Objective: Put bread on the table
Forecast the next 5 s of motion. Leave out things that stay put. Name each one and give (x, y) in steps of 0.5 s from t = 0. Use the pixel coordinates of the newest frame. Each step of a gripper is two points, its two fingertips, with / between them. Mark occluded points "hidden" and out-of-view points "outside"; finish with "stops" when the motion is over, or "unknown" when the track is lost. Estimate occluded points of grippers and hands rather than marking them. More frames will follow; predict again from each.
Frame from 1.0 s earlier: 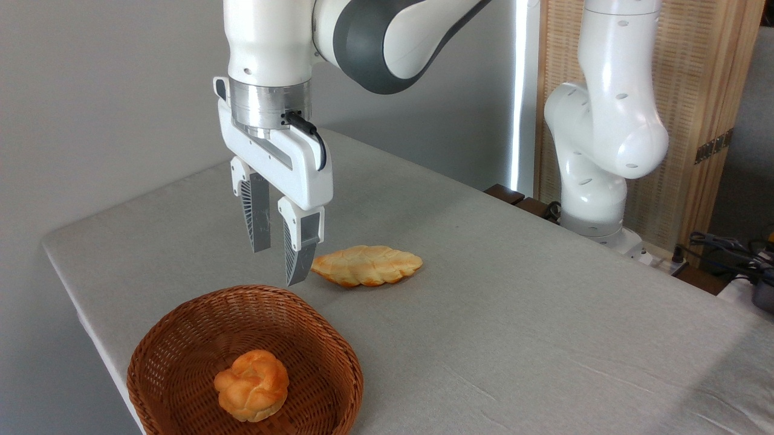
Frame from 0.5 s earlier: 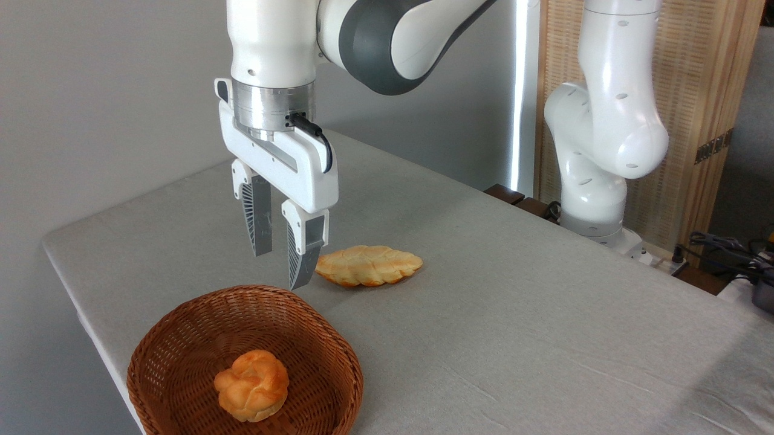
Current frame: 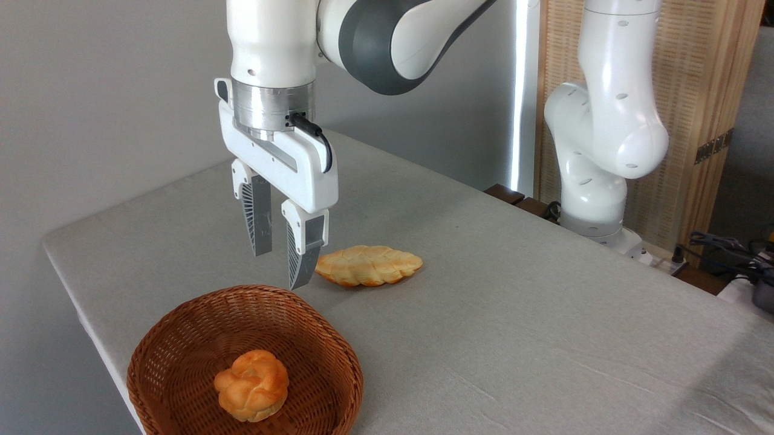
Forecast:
robot gripper: (262, 254)/(299, 288) (262, 254)/(299, 288) (262, 254)/(299, 288) (262, 254)/(299, 288) (257, 263)/(293, 298) (244, 288)/(279, 324) (234, 312)/(269, 350) (237, 339)/(269, 376) (237, 351)/(267, 387) (237, 359)/(265, 394) (238, 366)/(264, 399)

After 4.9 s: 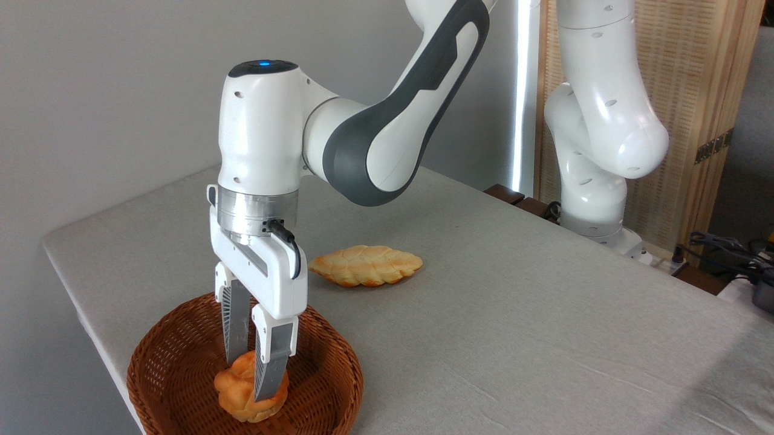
round knotted bread roll: (252, 385) (250, 384) (248, 383) (242, 375) (236, 367) (234, 344) (277, 296) (327, 272) (353, 278) (361, 285) (362, 285)
robot gripper: (237, 365)/(264, 399) (240, 369)/(265, 402) (243, 372)/(266, 405) (237, 362)/(258, 393) (231, 352)/(250, 381) (229, 327)/(249, 355) (271, 280)/(294, 307) (318, 259)/(343, 282) (342, 264)/(367, 284) (334, 265)/(361, 287) (310, 259)/(339, 286)

